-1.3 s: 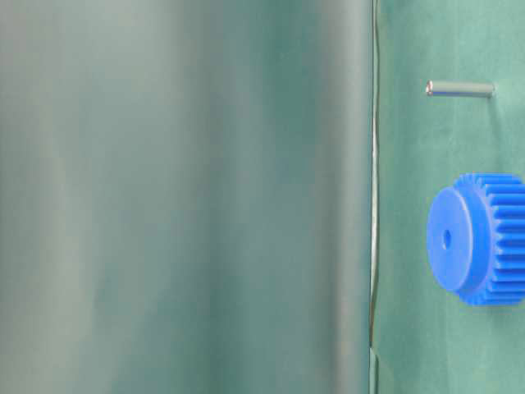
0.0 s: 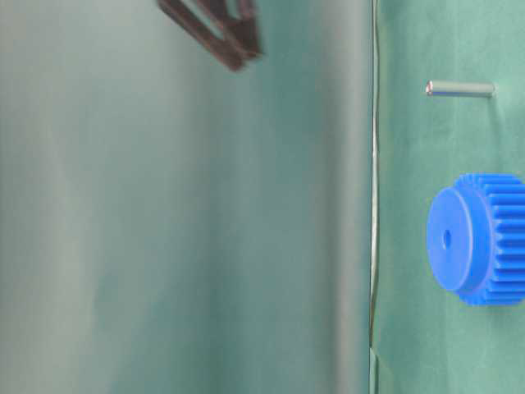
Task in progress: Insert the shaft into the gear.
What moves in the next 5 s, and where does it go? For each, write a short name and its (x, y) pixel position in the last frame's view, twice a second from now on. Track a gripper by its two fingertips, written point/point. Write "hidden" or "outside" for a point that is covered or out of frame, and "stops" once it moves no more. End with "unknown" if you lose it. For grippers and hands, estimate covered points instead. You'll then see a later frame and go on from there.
silver metal shaft: (460, 89) (460, 89) (460, 90) (459, 90) (432, 92) (353, 108) (358, 166) (391, 208) (430, 241) (454, 240) (456, 240)
black robot gripper: (258, 56)/(239, 68) (318, 68)/(302, 77) (378, 79)/(365, 85) (438, 91)/(428, 94) (411, 92)/(402, 96) (332, 106)/(324, 109) (336, 166)/(329, 169) (371, 215)/(364, 217) (410, 250)/(402, 251) (433, 243)/(424, 244) (435, 243)/(426, 243)

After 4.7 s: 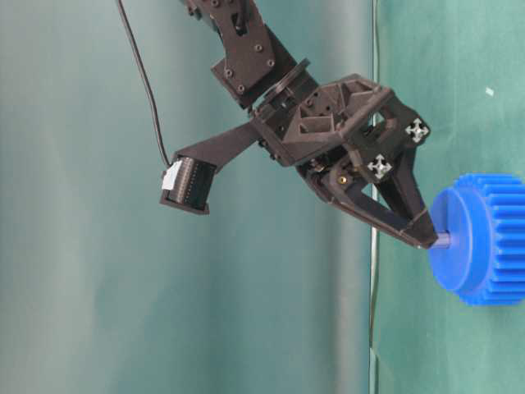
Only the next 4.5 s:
silver metal shaft: (454, 240) (458, 240) (462, 240) stops
black robot gripper: (433, 243)/(424, 244) (437, 242)/(428, 243) (441, 246)/(420, 243) (447, 254)/(404, 242) (336, 250)/(322, 242) (195, 158)/(192, 153) (164, 73)/(162, 72) (189, 42)/(184, 55) (209, 17)/(202, 41) (210, 18)/(203, 42)

